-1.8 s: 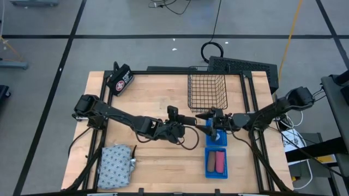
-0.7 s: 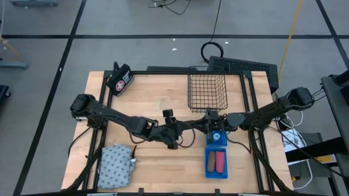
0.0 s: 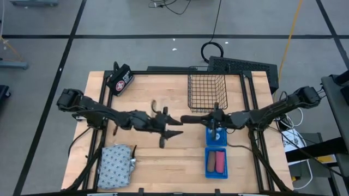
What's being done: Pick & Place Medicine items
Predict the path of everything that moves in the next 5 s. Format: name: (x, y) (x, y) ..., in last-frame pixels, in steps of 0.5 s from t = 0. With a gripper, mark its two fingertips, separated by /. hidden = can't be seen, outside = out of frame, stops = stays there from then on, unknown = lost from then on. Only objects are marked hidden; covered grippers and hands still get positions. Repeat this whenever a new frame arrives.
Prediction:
black bandage roll: (191, 119) (191, 122) (188, 124) (187, 126) (187, 127) (188, 128) (188, 128) (188, 130) hidden hidden hidden
robot's left gripper: (184, 124)/(184, 132) (175, 118)/(173, 125) (180, 120)/(179, 131) (180, 118)/(180, 129) (185, 121)/(184, 132) (184, 122)/(183, 133) (184, 126)/(183, 132) (183, 130)/(182, 132) (182, 129)/(182, 131) (182, 129)/(182, 131) (181, 129)/(180, 134)
robot's right gripper: (197, 119)/(197, 118) (198, 123)/(198, 121) (195, 124)/(195, 123) (196, 127)/(196, 126) (194, 128)/(194, 126) (195, 128)/(195, 127) (195, 129)/(195, 127) (199, 127)/(199, 121) (192, 131)/(192, 121) (185, 134)/(184, 125) (186, 134)/(186, 132)

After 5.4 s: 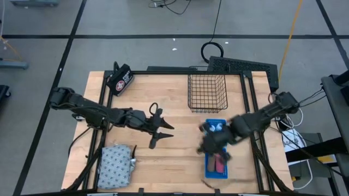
folded light blue patterned gown: (116, 167) (116, 167) (116, 167) (116, 167) (116, 167) (116, 167) (116, 167) (121, 160) (136, 144) (145, 130) (147, 126)
robot's left gripper: (175, 129)/(174, 136) (175, 128)/(174, 135) (175, 126)/(174, 133) (175, 126)/(174, 133) (175, 126)/(175, 133) (159, 141)/(160, 146) (124, 168)/(127, 172) (116, 164)/(121, 165) (136, 146)/(140, 148) (147, 125)/(151, 127) (159, 125)/(162, 130)
robot's right gripper: (205, 147)/(204, 145) (217, 164)/(215, 162) (217, 169)/(215, 168) (213, 165)/(208, 163) (217, 169)/(212, 164) (218, 166)/(214, 159) (209, 152)/(207, 145) (208, 149)/(206, 142) stops

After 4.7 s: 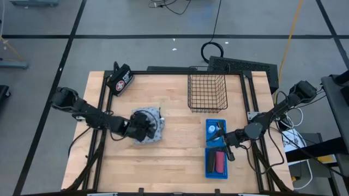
folded light blue patterned gown: (147, 126) (147, 126) (146, 126) (146, 126) (145, 125) (144, 124) (144, 122) (143, 120) (143, 119) (143, 118) (149, 124)
robot's left gripper: (151, 121)/(155, 124) (164, 130)/(166, 136) (161, 145)/(161, 149) (149, 136)/(153, 144) (154, 137)/(160, 148) (147, 137)/(149, 149) (143, 135)/(145, 145) (142, 130)/(144, 140) (145, 130)/(146, 138) (148, 133)/(148, 134) (154, 138)/(154, 138)

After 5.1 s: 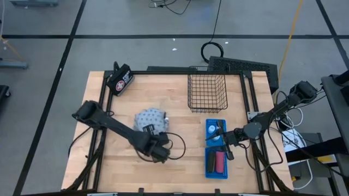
folded light blue patterned gown: (151, 126) (154, 128) (155, 129) (154, 133) (152, 138) (153, 139) (154, 138) (173, 115) (201, 88) (206, 88) (206, 91)
robot's left gripper: (157, 140)/(157, 140) (157, 143)/(157, 143) (157, 144)/(157, 144) (160, 147)/(160, 147) (161, 150)/(161, 150) (164, 149)/(164, 149) (161, 137)/(161, 137) (158, 134)/(158, 135) (159, 125)/(159, 126) (159, 119)/(159, 121) (159, 118)/(160, 120)
robot's right gripper: (207, 147)/(205, 140) (196, 138)/(196, 130) (175, 135)/(173, 124) (162, 137)/(159, 126) (160, 139)/(157, 131) (159, 139)/(158, 138) (159, 136)/(158, 135) (176, 113)/(175, 112) (209, 85)/(209, 84) (212, 83)/(213, 82) (211, 90)/(212, 89)

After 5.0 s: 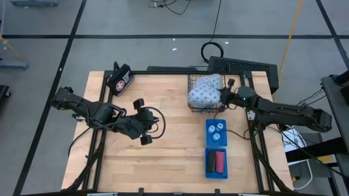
robot's right gripper: (211, 90)/(212, 89) (213, 89)/(214, 87) (215, 84)/(219, 78) (215, 87)/(219, 83) (219, 84)/(225, 80) (221, 78)/(227, 73) (216, 83)/(221, 77) (208, 103)/(208, 103) (208, 92)/(208, 92) (207, 87)/(207, 87) (208, 89)/(208, 89)

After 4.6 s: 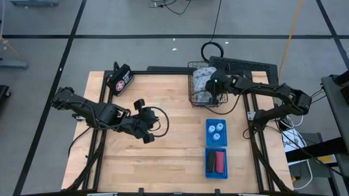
robot's left gripper: (159, 117)/(159, 119) (159, 117)/(159, 119) (159, 118)/(159, 120) (144, 110)/(144, 112) (129, 105)/(129, 107) (130, 109)/(130, 110) (133, 110)/(133, 111) (136, 116)/(136, 117) (138, 121)/(138, 122) stops
robot's right gripper: (208, 88)/(208, 88) (208, 88)/(208, 88) (218, 81)/(218, 81) (233, 88)/(233, 88) (229, 94)/(229, 94) (220, 102)/(220, 102) (218, 119)/(218, 119) (221, 131)/(221, 130) (226, 138)/(226, 138) (223, 132)/(223, 132) (223, 132)/(223, 132)

